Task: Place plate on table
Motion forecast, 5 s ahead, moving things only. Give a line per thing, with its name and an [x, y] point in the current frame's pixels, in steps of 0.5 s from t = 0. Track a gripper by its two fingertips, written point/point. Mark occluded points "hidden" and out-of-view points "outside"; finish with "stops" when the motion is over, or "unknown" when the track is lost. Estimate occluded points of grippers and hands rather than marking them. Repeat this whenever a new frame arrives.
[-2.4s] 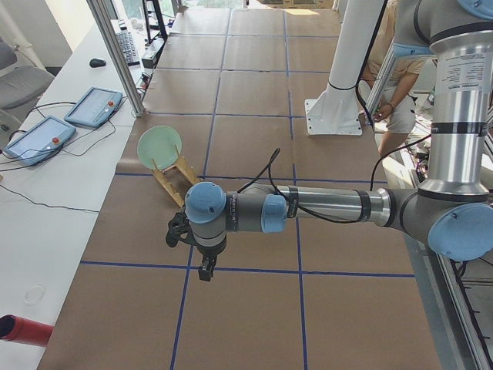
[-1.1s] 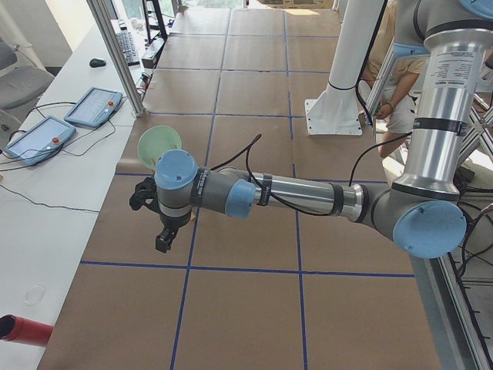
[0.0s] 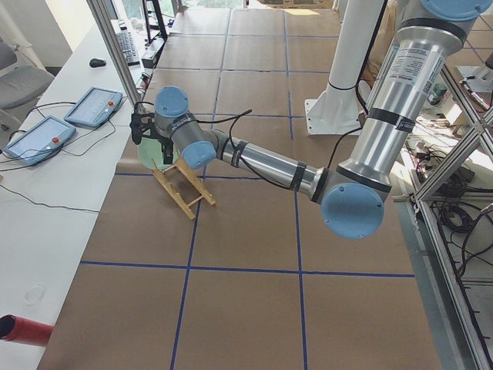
light green plate: [159, 147] [159, 147] [159, 147] [159, 147] [159, 146] [159, 144] [162, 138] [172, 123] [182, 108] [198, 113] [217, 127]
wooden dish rack: [183, 184] [183, 184] [183, 184] [182, 184] [181, 181] [180, 178] stops
black robot gripper: [167, 163]/[169, 159] [169, 149]/[172, 144] [166, 146]/[169, 141] [163, 143]/[166, 139] [163, 140]/[165, 137] [163, 137]/[165, 135] [166, 129]/[167, 127] [172, 111]/[174, 109] [179, 93]/[181, 91] [195, 99]/[196, 96] [214, 115]/[215, 112]

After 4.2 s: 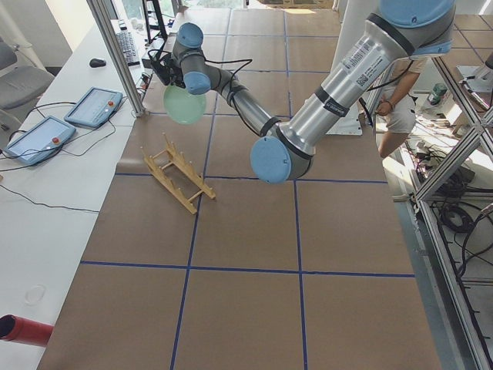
light green plate: [185, 103] [204, 117] [223, 131] [237, 142] [241, 143] stops
black robot gripper: [181, 88]/[183, 86] [201, 104]/[202, 101] [220, 120]/[220, 117] [234, 130]/[234, 127] [235, 128]/[235, 125] [231, 130]/[230, 126] [201, 146]/[198, 142] [182, 173]/[179, 169] [189, 228]/[189, 223] [196, 282]/[199, 277] [200, 300]/[204, 295]

